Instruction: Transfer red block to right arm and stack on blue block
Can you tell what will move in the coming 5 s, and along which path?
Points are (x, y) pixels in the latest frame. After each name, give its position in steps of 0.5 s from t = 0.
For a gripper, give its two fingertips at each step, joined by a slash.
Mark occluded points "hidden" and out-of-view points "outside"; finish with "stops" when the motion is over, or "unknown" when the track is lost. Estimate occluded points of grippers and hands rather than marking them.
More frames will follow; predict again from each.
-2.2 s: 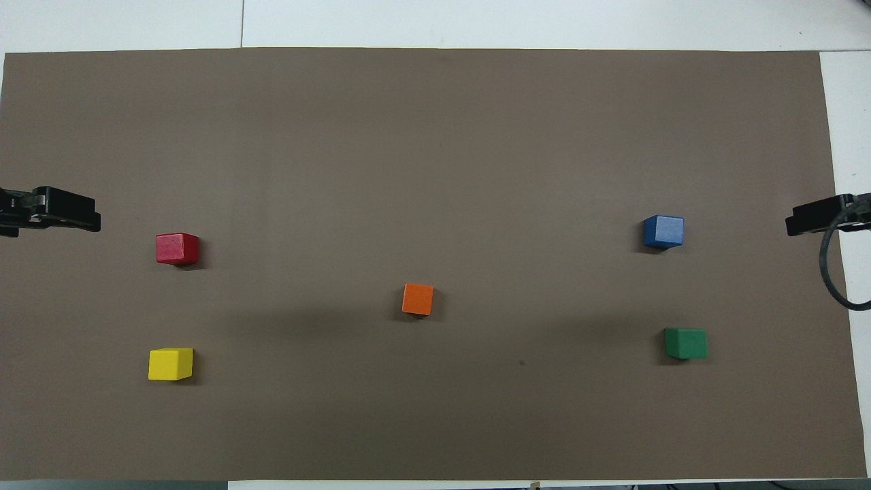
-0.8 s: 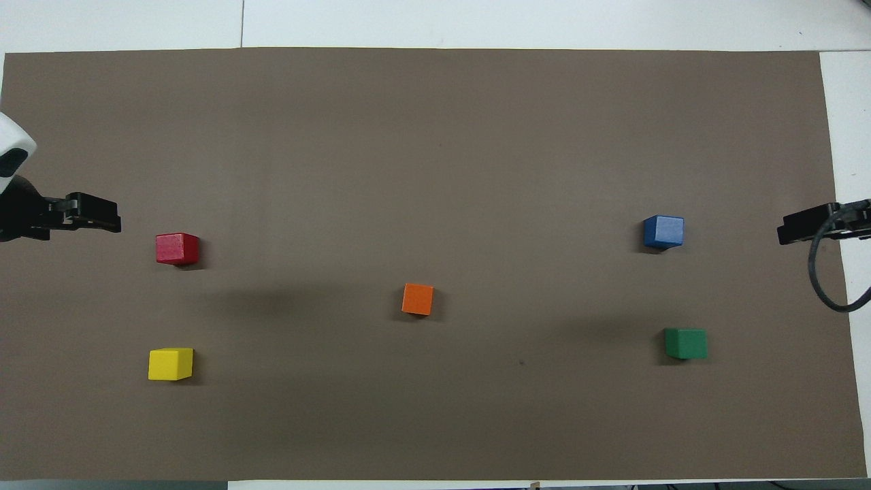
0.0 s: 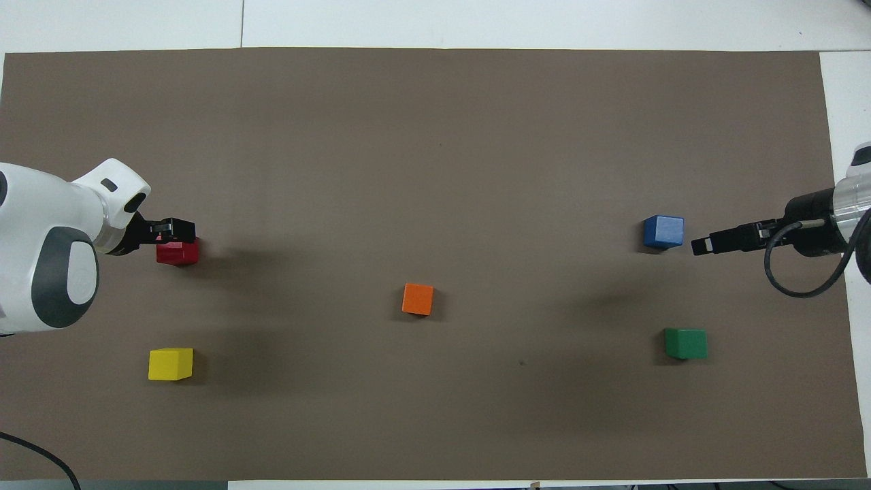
red block: (177, 249) (177, 249) (176, 249) (177, 252) (262, 267) (323, 258) (401, 240) (419, 242) (418, 243) (419, 242) (434, 233)
robot's left gripper: (191, 236)/(140, 242) (198, 239)/(152, 245) (190, 245)/(162, 250) (215, 231)/(186, 249) (278, 244)/(260, 282) (359, 223)/(357, 264) (404, 220)/(410, 261) (417, 223)/(428, 261) (415, 225)/(427, 263) (413, 221)/(427, 267) (349, 181)/(369, 248)
robot's right gripper: (706, 240)/(675, 242) (645, 250)/(634, 244) (605, 252)/(605, 246) (543, 248)/(559, 237) (488, 247)/(518, 230) (443, 257)/(483, 238) (422, 265)/(465, 242) (404, 256)/(447, 236) (404, 245)/(430, 232) (404, 244)/(430, 231) (409, 226)/(430, 210)

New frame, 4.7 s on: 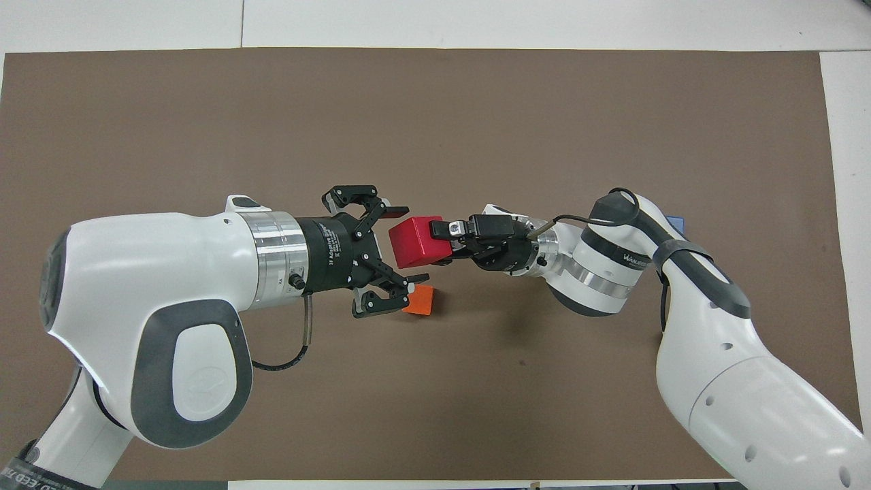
red block: (421, 241) (443, 228) (524, 243) (615, 271) (669, 260) (700, 223) (684, 221) (674, 219) stops
robot's left gripper: (398, 207)/(419, 272) (305, 166)/(321, 234) (195, 179)/(188, 243) (148, 196)/(111, 246) (117, 189)/(52, 211) (106, 221)/(36, 227) (113, 225)/(43, 230) (123, 218)/(53, 222) (120, 213)/(49, 217) stops
robot's right gripper: (406, 240)/(431, 227) (428, 227)/(445, 213) (518, 244)/(520, 236) (626, 264)/(608, 268) (706, 234)/(674, 238) (710, 213)/(677, 216) (691, 211)/(660, 215) (689, 211)/(659, 214) (687, 214)/(657, 215) (703, 219)/(651, 220) (739, 208)/(680, 211)

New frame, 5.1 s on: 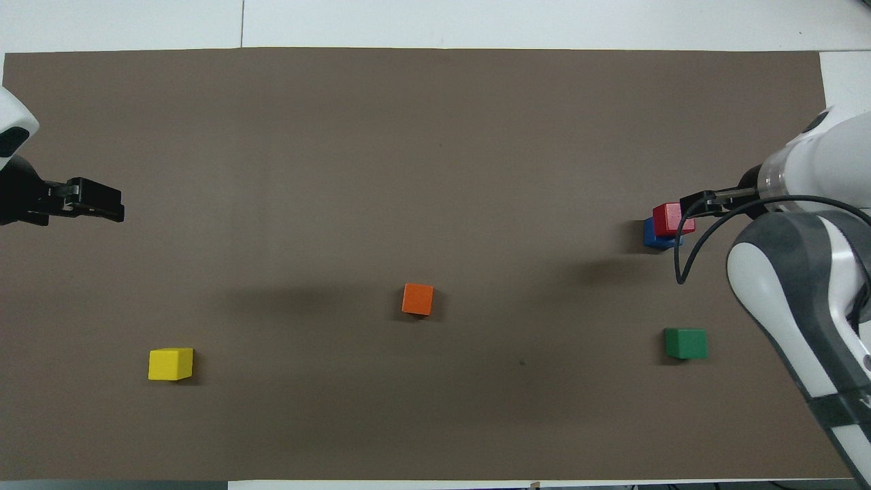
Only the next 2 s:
robot's right gripper: (748, 206)/(687, 211) (804, 219)/(734, 228) (851, 231)/(777, 237) (859, 209)/(783, 216) (858, 205)/(782, 212)

